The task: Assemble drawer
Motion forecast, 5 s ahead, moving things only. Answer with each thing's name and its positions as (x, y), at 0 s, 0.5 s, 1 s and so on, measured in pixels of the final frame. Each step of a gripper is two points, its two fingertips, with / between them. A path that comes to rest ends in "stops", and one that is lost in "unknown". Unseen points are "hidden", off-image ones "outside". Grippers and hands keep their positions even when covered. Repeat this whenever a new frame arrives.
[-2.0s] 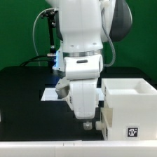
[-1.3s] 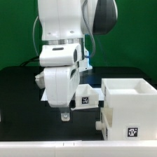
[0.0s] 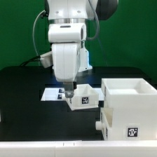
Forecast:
white drawer tray with knob: (81, 97) (81, 97) (81, 97) (81, 97) (81, 97) (81, 97) (81, 97) (80, 98) (74, 97) (68, 96) (67, 95)
gripper: (69, 97)/(72, 90) (82, 95)/(80, 88) (87, 92)/(84, 85) (82, 84)/(79, 77) (81, 85)/(78, 78) (73, 91)/(68, 82) (71, 97)/(68, 87) (70, 94)/(69, 91) (67, 91)/(66, 90) (61, 88)/(61, 87) (60, 83)/(60, 82)

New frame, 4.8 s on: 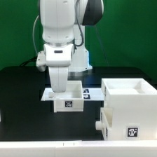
white drawer tray with knob: (68, 96) (65, 92) (62, 89) (64, 90) (65, 91) (67, 92) (66, 96) (71, 98) (73, 99) (82, 102) (84, 107)
gripper: (60, 87)/(60, 86) (60, 82)/(61, 81) (56, 80)/(57, 79) (56, 82)/(56, 81) (59, 84)/(59, 83) (56, 87)/(56, 87) (55, 90)/(55, 90) (59, 91)/(59, 90) (64, 92)/(64, 92) (74, 94)/(74, 94) (75, 97)/(75, 97)

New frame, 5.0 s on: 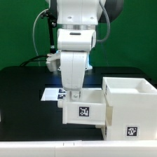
white drawer tray with knob: (84, 107) (90, 107) (96, 107) (100, 108) (103, 108) (105, 108) (105, 108) (106, 108) (114, 108) (122, 108) (124, 108)
gripper: (75, 97)/(75, 97) (81, 98)/(82, 98) (81, 99)/(81, 99) (85, 99)/(84, 99) (91, 99)/(91, 99) (91, 93)/(89, 88) (76, 97)/(73, 87) (71, 104)/(70, 93) (81, 106)/(79, 95) (91, 106)/(89, 94) (82, 104)/(81, 93)

